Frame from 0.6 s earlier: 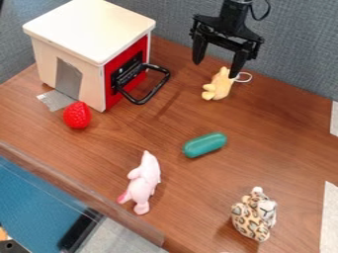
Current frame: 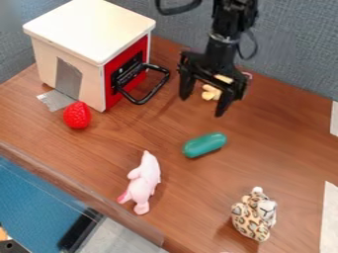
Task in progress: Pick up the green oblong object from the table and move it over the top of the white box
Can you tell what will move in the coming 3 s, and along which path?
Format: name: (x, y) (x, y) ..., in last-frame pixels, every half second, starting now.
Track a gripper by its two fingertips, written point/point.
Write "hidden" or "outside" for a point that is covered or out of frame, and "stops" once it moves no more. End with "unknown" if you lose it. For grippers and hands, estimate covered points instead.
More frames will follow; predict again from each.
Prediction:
green oblong toy: (204, 145) (204, 145) (204, 145) (200, 104) (195, 38) (151, 20) (119, 16)
black robot gripper: (183, 99)/(218, 116) (185, 120)/(214, 138) (187, 142)/(210, 159) (188, 107)/(206, 116) (183, 42)/(204, 46) (140, 24)/(159, 28) (109, 20)/(128, 25)

